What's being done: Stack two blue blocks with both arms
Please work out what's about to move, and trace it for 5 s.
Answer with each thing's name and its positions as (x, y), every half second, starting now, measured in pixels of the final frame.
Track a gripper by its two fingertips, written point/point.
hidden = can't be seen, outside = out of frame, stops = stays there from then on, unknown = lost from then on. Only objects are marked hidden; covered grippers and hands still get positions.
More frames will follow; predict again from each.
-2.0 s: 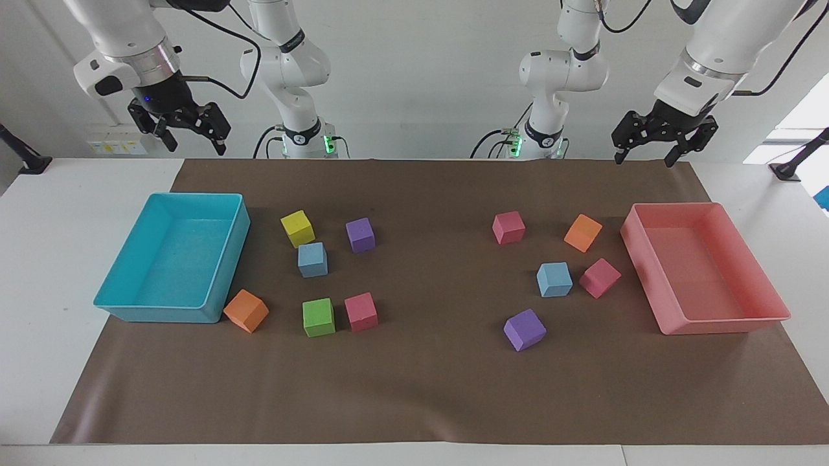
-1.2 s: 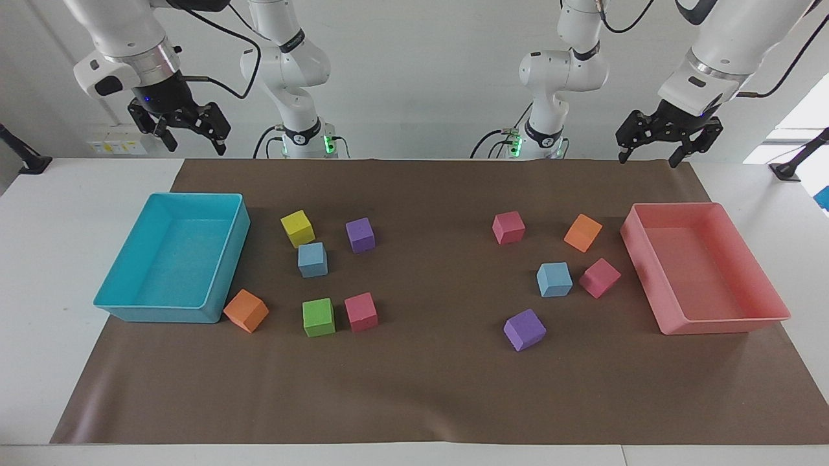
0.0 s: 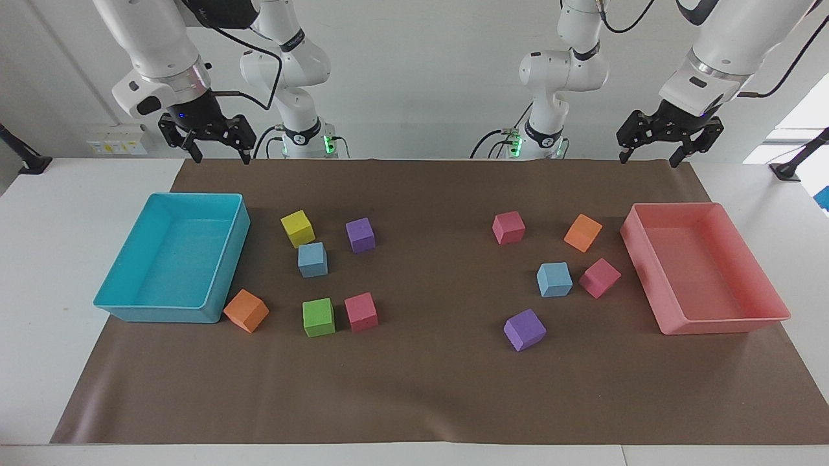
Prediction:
light blue block: (312, 259) (312, 259) (312, 259) (312, 259) (311, 260) (309, 261) (349, 259) (404, 268) (420, 273) stops
robot's right gripper: (201, 160)/(246, 162) (251, 214)/(292, 212) (281, 255)/(318, 251) (291, 257)/(325, 252) (298, 258)/(325, 254) (300, 260)/(321, 257) (329, 251)/(352, 248) (401, 264)/(423, 264) (411, 272)/(432, 271) stops

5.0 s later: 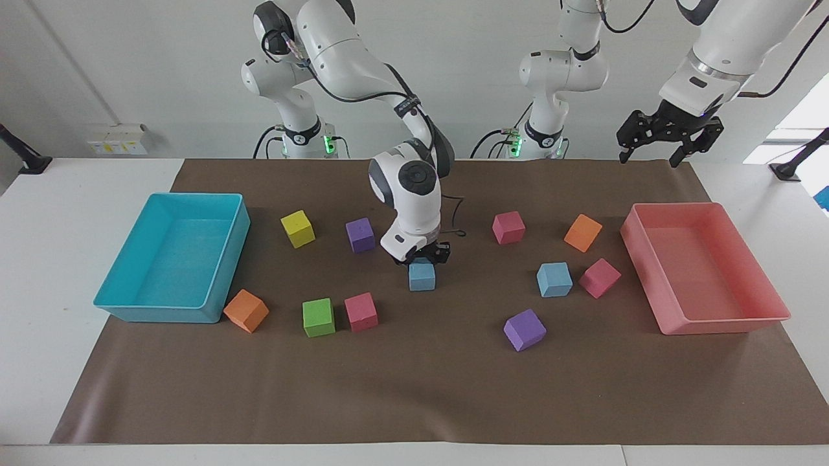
robot's left gripper: (626, 159)/(674, 162) (626, 159)/(674, 162) (626, 159)/(674, 162) (626, 159)/(674, 162) (626, 159)/(674, 162) (626, 159)/(674, 162) (623, 156)/(671, 159) (626, 176)/(674, 179) (606, 221)/(650, 224) (563, 267)/(603, 268) (548, 275)/(585, 276)
robot's right gripper: (411, 271)/(430, 270) (403, 266)/(439, 264) (381, 251)/(420, 248) (365, 239)/(403, 231) (358, 246)/(391, 235) (361, 261)/(382, 250) (388, 276)/(388, 276) (390, 280)/(391, 280) (398, 286)/(398, 286) stops

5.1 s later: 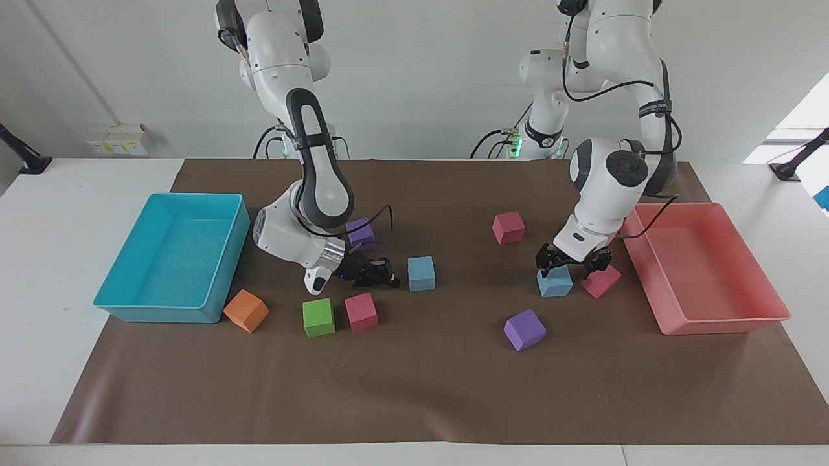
light blue block: (554, 280) (554, 280) (554, 280) (554, 280) (555, 280) (540, 277) (478, 261) (434, 256) (426, 254) stops
robot's left gripper: (547, 275)/(584, 276) (541, 273)/(576, 274) (539, 272)/(574, 273) (540, 274)/(573, 275) (545, 277)/(566, 277) (540, 274)/(562, 274) (463, 254)/(485, 255) (421, 253)/(443, 253) (414, 252)/(436, 251) stops

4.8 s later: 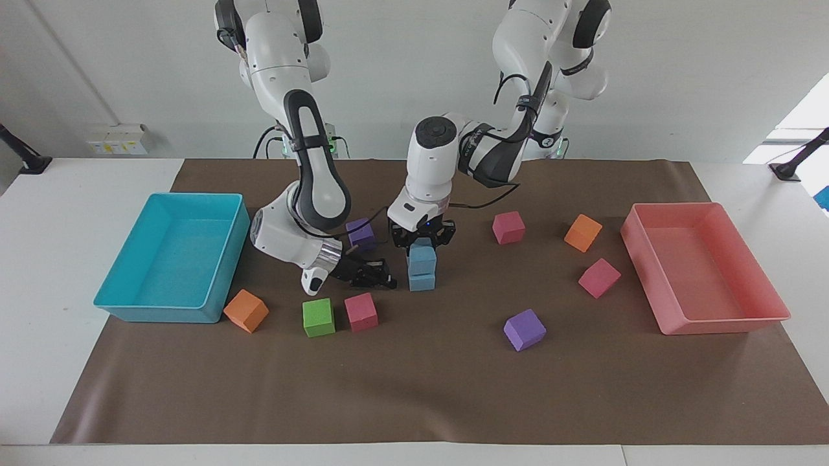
robot's left gripper: (410, 254)/(432, 253) (410, 254)/(431, 253) (410, 255)/(431, 254) (410, 255)/(430, 254) (409, 255)/(432, 253) (401, 252)/(437, 250) (399, 249)/(436, 247) (411, 225)/(450, 224) (462, 207)/(502, 207) (531, 202)/(573, 204) (615, 176)/(663, 180)

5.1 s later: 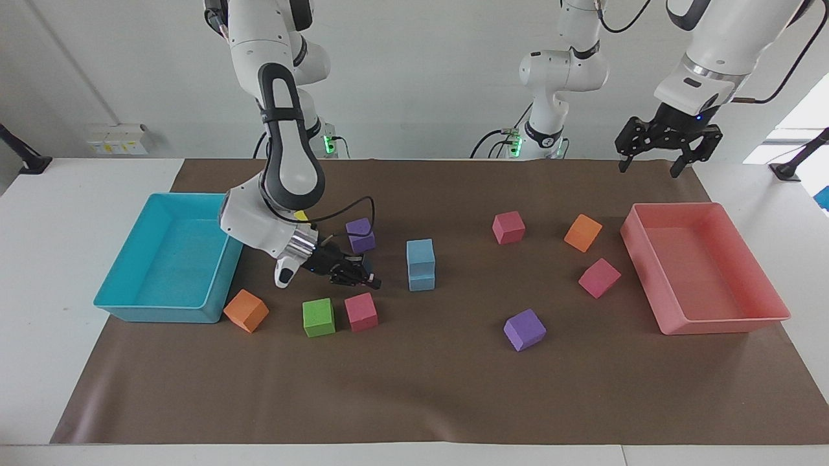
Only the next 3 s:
robot's left gripper: (625, 169)/(673, 173) (632, 154)/(681, 159) stops
robot's right gripper: (378, 287)/(378, 287) (340, 280)/(340, 280) (269, 257)/(291, 252) (216, 228)/(261, 223) (191, 177)/(237, 176) (183, 157)/(230, 157) (166, 143)/(214, 144)

